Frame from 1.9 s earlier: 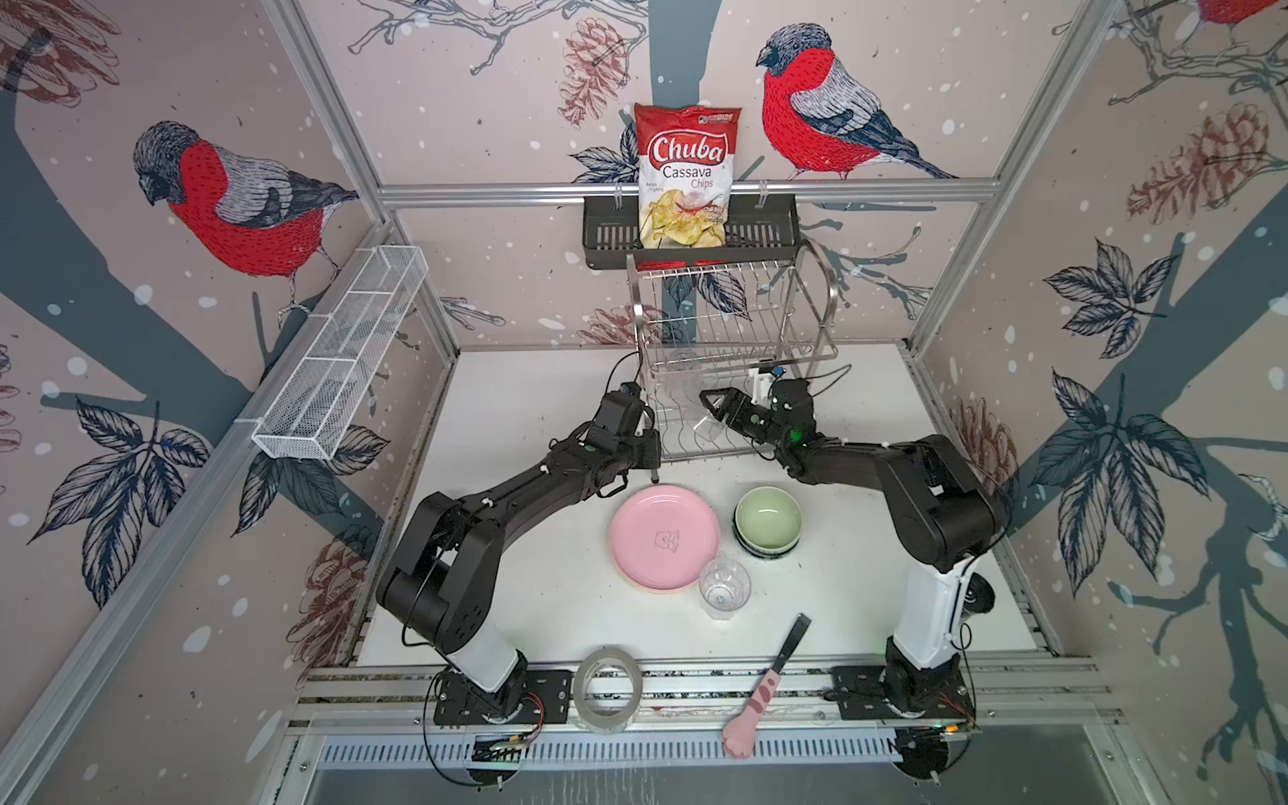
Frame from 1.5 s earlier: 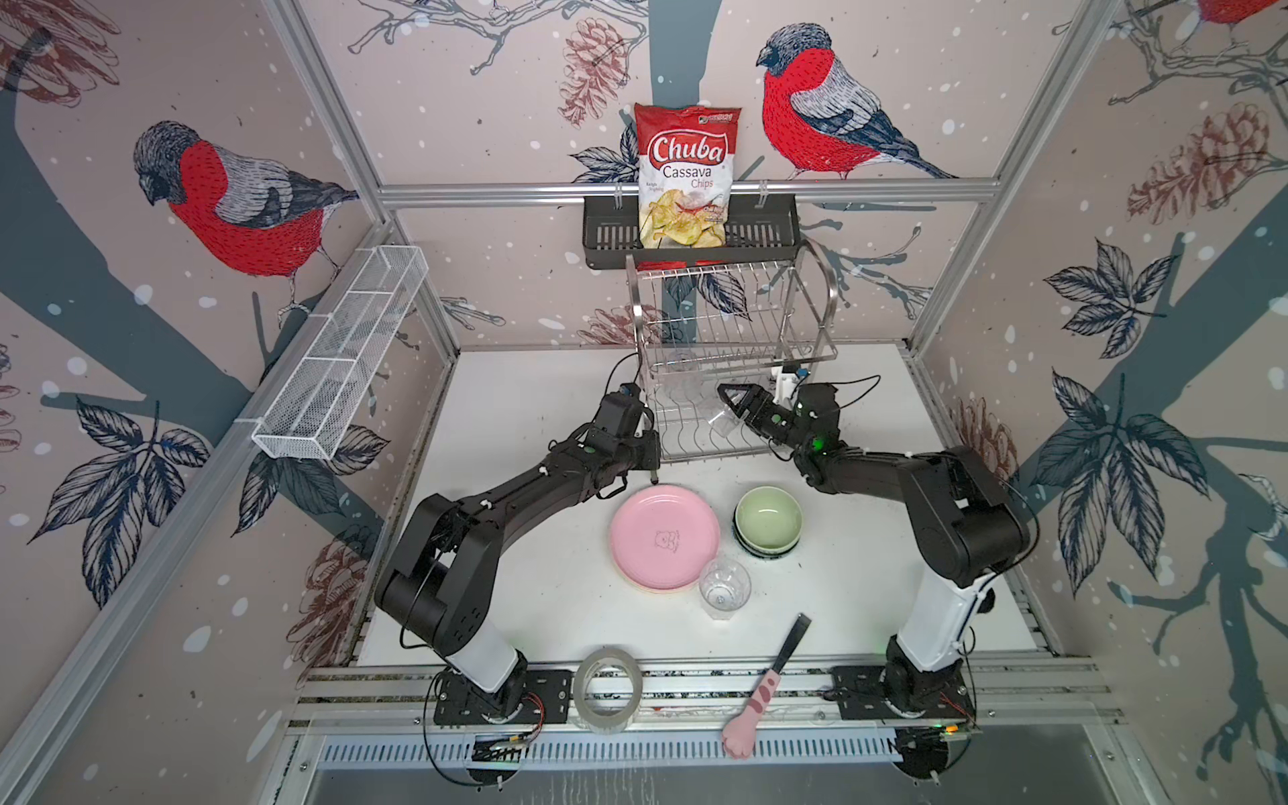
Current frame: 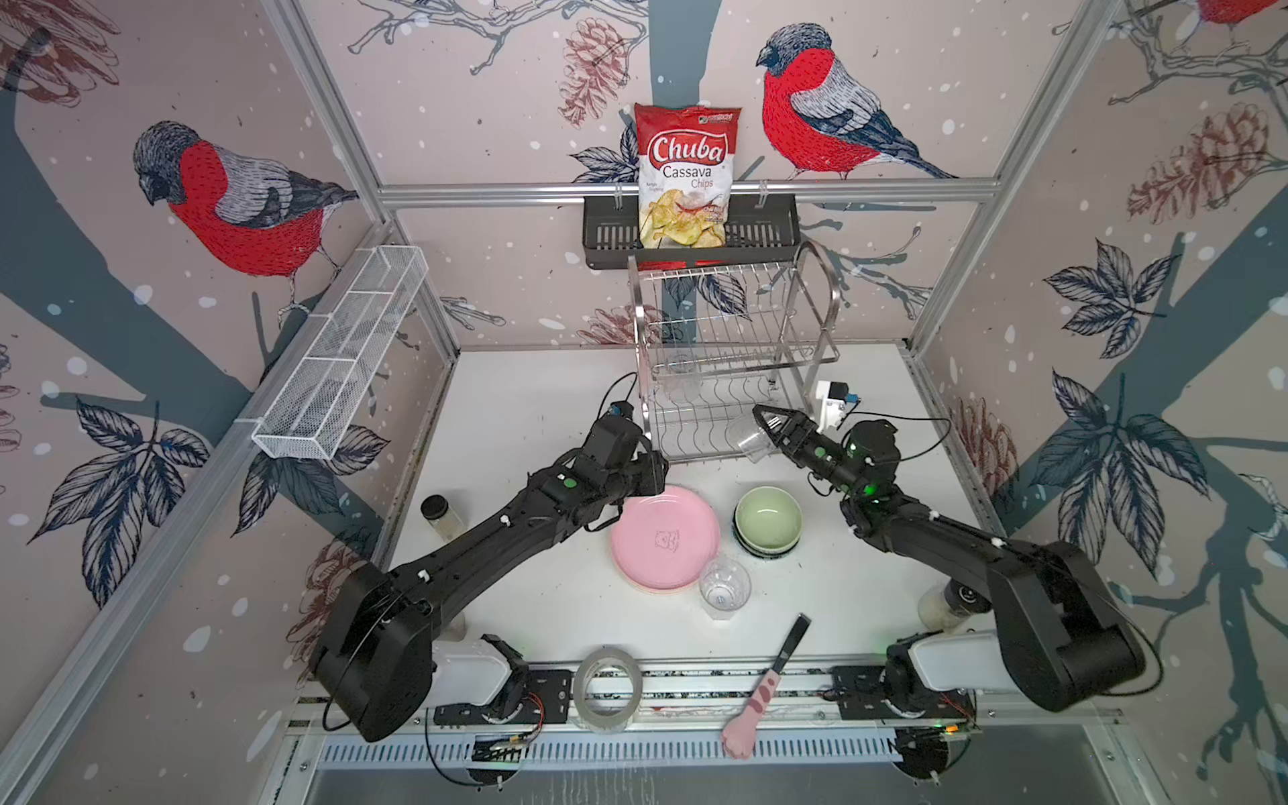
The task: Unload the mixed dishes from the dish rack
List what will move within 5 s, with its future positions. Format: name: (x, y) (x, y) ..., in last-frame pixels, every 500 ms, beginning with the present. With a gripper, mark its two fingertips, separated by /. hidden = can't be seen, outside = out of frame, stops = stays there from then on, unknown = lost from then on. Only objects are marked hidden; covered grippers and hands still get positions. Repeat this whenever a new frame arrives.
clear glass cup: (763, 439) (771, 465) (775, 483) (774, 486) (768, 486) (759, 484) stops
robot's left gripper: (640, 467)/(667, 465) (655, 490)/(684, 489) (692, 501)/(741, 510) (705, 499)/(749, 518) (738, 502)/(768, 521) (746, 498)/(754, 503) (760, 496)/(762, 498) (753, 486)/(754, 487) (753, 490)/(755, 492) (753, 502)/(754, 504) (745, 511)/(748, 514)
robot's right gripper: (755, 409)/(765, 419) (766, 435)/(776, 444) (775, 451)/(787, 461) (778, 453)/(787, 466) (765, 459)/(771, 470) (758, 460)/(763, 471) (764, 450)/(767, 460) (752, 467)/(757, 471) (765, 466)/(767, 468) stops

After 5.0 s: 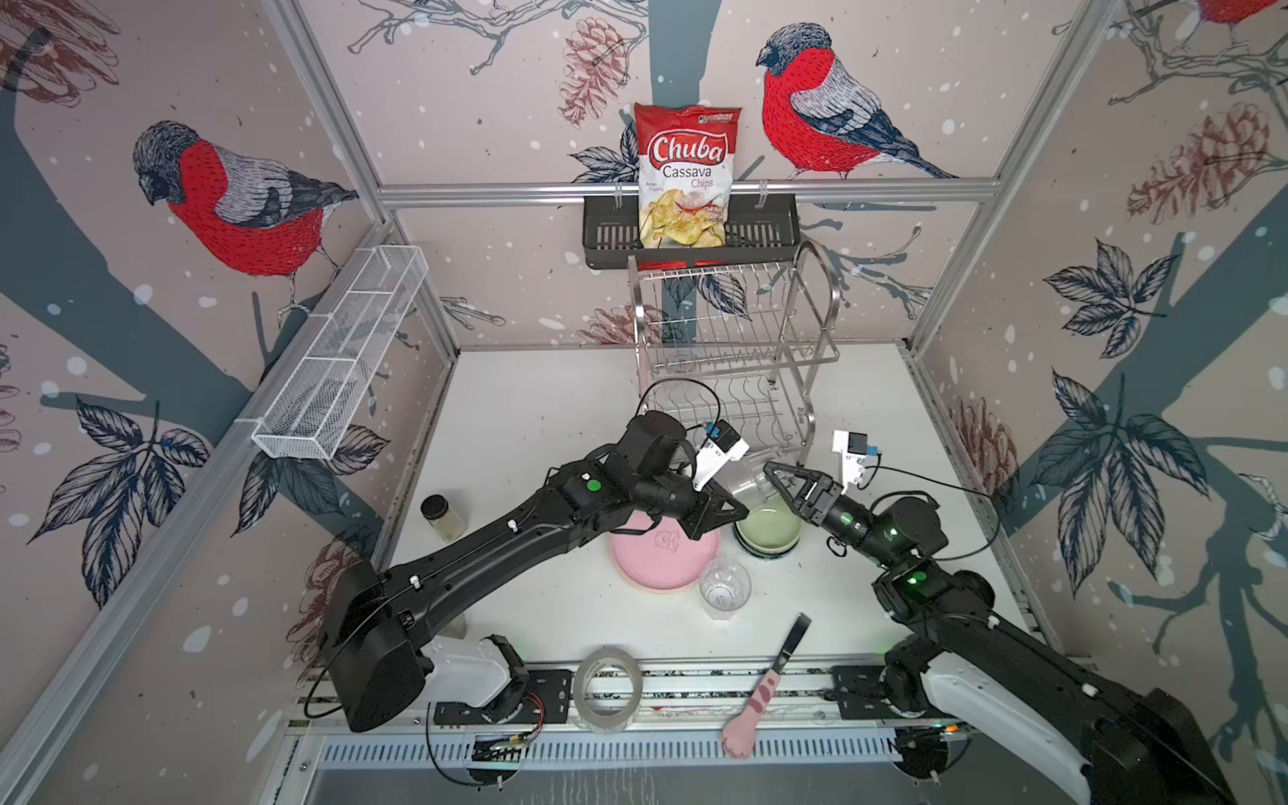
clear glass cup: (753, 479) (749, 477) (745, 468) (745, 461) (729, 455) (712, 449) (678, 481) (666, 543) (668, 598) (666, 630) (670, 626)
robot's left gripper: (745, 511)/(748, 514) (746, 496)/(757, 507) (752, 479)/(759, 486) (765, 477)/(767, 480) (749, 459)/(752, 461) (721, 466)/(725, 469) (688, 501)/(692, 504) (680, 557)/(684, 560) (681, 612)/(685, 615) (683, 646)/(686, 649) (685, 639)/(689, 642)
robot's right gripper: (765, 466)/(765, 469) (763, 473)/(761, 472) (762, 471)/(756, 470) (767, 466)/(757, 465) (762, 486)/(764, 479) (762, 490)/(773, 489) stops

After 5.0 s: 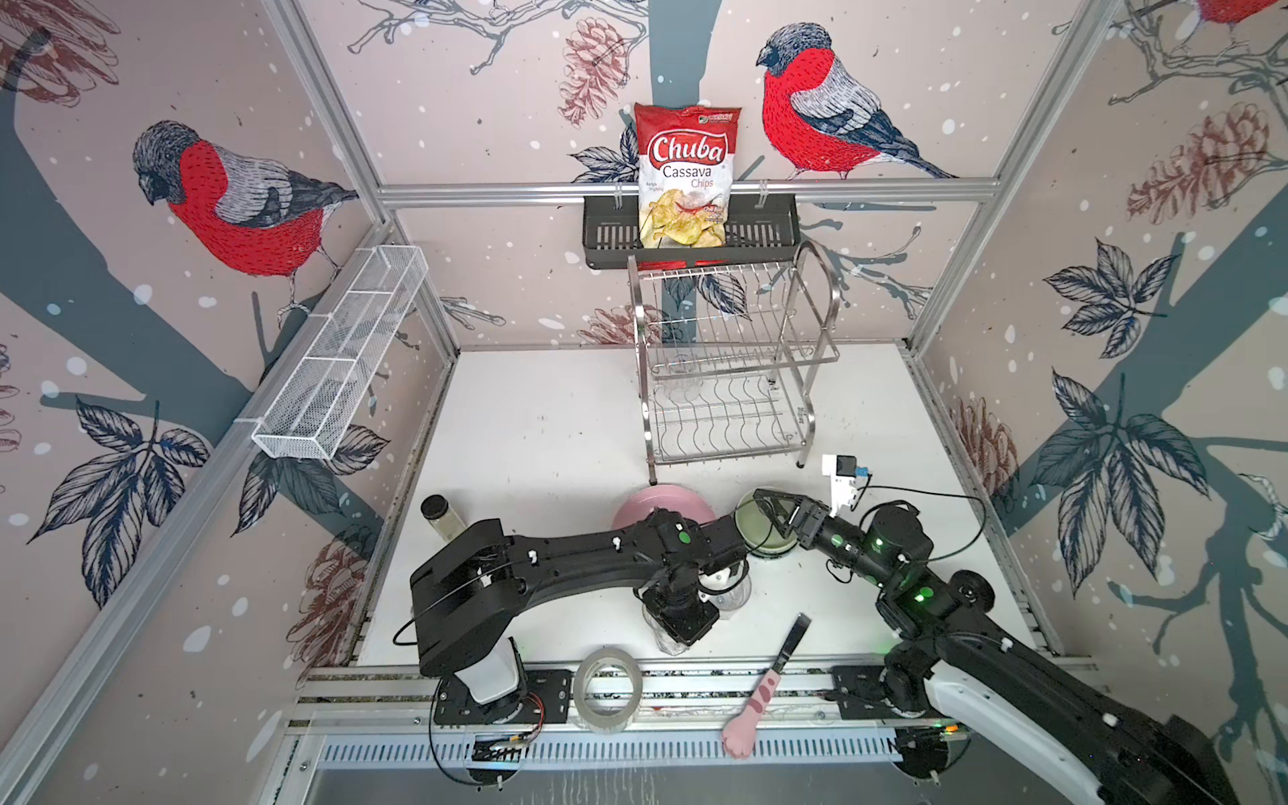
clear glass cup: (670, 626) (669, 614) (670, 602) stops
robot's left gripper: (684, 638)/(688, 642) (672, 618)/(684, 631) (666, 601)/(695, 632) (666, 593)/(702, 630) (663, 575)/(706, 615) (622, 512)/(675, 538) (592, 487)/(648, 504) (588, 480)/(641, 486) (610, 464)/(658, 468) (627, 441)/(660, 440) (639, 434)/(651, 433)
robot's right gripper: (756, 493)/(772, 497) (757, 493)/(773, 497) (760, 493)/(775, 497) (760, 495)/(776, 500) (761, 496)/(777, 500) (762, 491)/(778, 496) (762, 473)/(784, 476) (747, 459)/(777, 463) (714, 443)/(752, 443) (705, 433)/(745, 428) (696, 424)/(737, 418)

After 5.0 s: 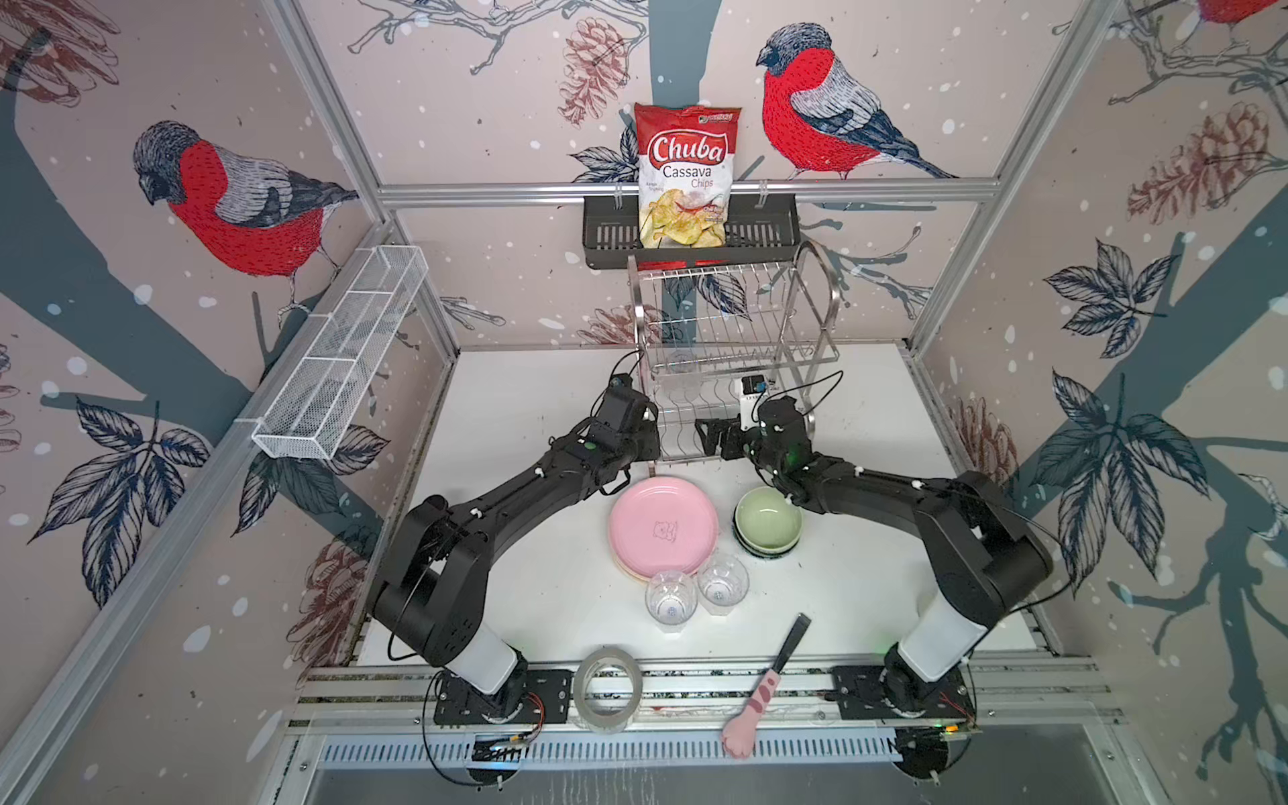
clear glass cup: (678, 374) (678, 374) (678, 374) (678, 374) (680, 374) (682, 374) (684, 376) (688, 382) (689, 387) (694, 391) (698, 396)
robot's right gripper: (696, 423)/(736, 418) (686, 419)/(726, 412) (674, 410)/(714, 401) (667, 398)/(708, 387) (666, 381)/(706, 371) (667, 368)/(706, 359) (672, 368)/(701, 362) (673, 381)/(705, 375) (681, 384)/(707, 385) (685, 386)/(702, 395) (689, 385)/(699, 396)

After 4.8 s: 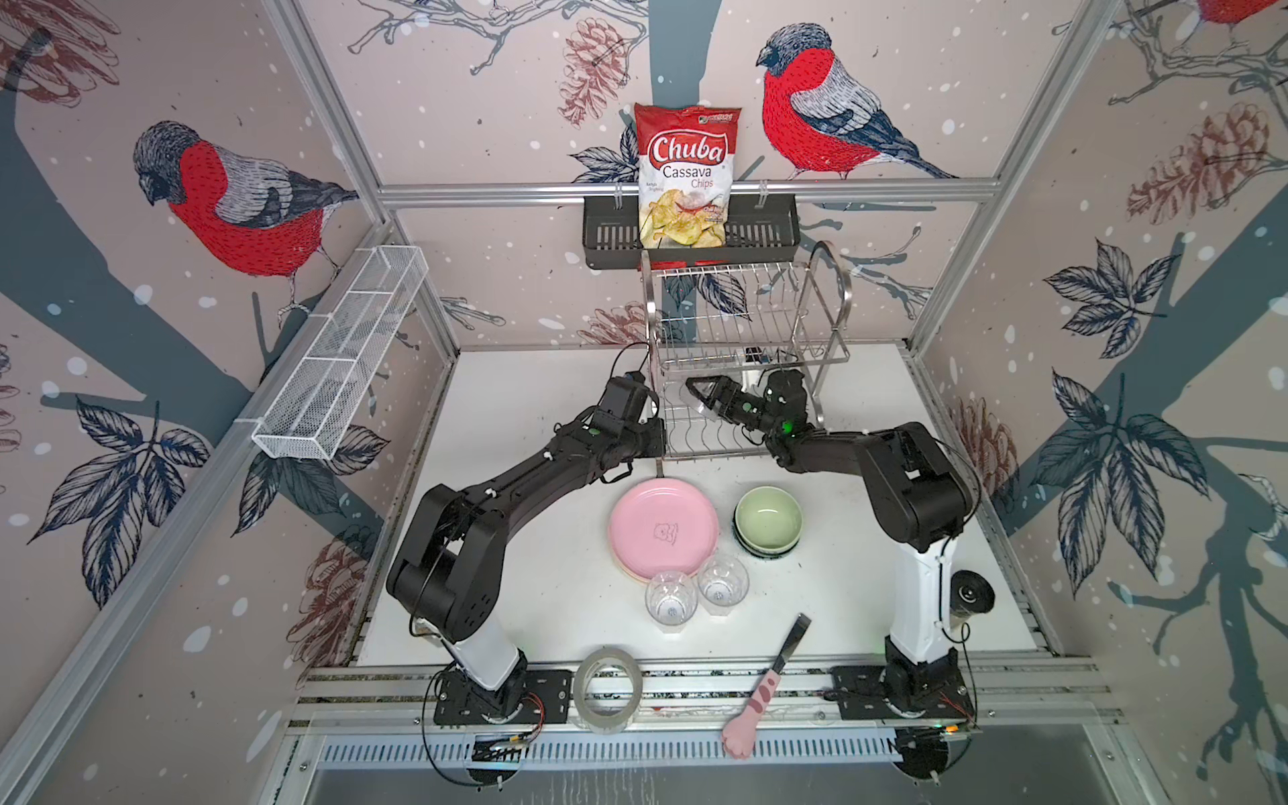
clear glass cup: (696, 392) (700, 400) (706, 416) (711, 441) (722, 467) (731, 476) (728, 476) (728, 469) (728, 459) (722, 449) (717, 452)
robot's left gripper: (654, 436)/(663, 435) (651, 440)/(663, 440) (636, 446)/(664, 445) (624, 465)/(649, 463) (648, 492)/(676, 494) (695, 504)/(726, 513) (727, 506)/(752, 515) (740, 483)/(756, 489) (755, 480)/(758, 481) (731, 463)/(733, 464) (738, 478)/(740, 480)
robot's right gripper: (687, 382)/(700, 392) (693, 390)/(700, 401) (699, 403)/(704, 414) (699, 424)/(706, 433) (717, 448)/(728, 452) (727, 458)/(744, 466) (718, 451)/(729, 462) (725, 449)/(731, 459) (733, 440)/(732, 452) (735, 434)/(737, 444) (723, 431)/(725, 439)

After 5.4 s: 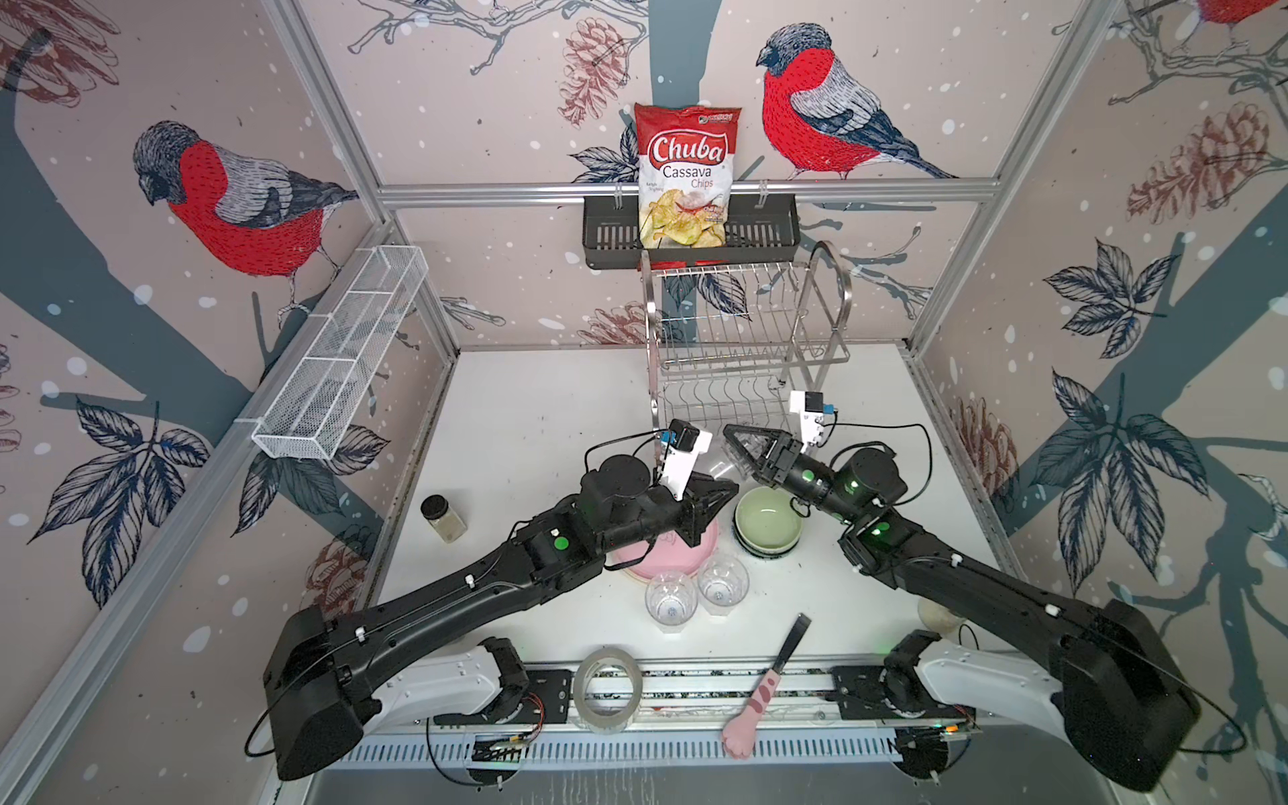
clear glass cup: (718, 457) (706, 457) (697, 445) (696, 435) (703, 434) (706, 445) (698, 457) (680, 473) (664, 489) hidden hidden
robot's left gripper: (731, 481)/(737, 486) (716, 463)/(736, 474) (723, 466)/(727, 469) (711, 447)/(716, 449) (714, 448)/(719, 451) (714, 462)/(720, 465) (702, 476)/(708, 479) (691, 486)/(696, 489) (668, 512)/(673, 515) (644, 545)/(649, 548) (626, 577)/(631, 579)
robot's right gripper: (725, 430)/(725, 438) (710, 438)/(710, 444) (708, 434)/(703, 441) (709, 450)/(708, 452) (730, 453)/(738, 458) (753, 456)/(764, 462) (760, 458)/(773, 465) stops

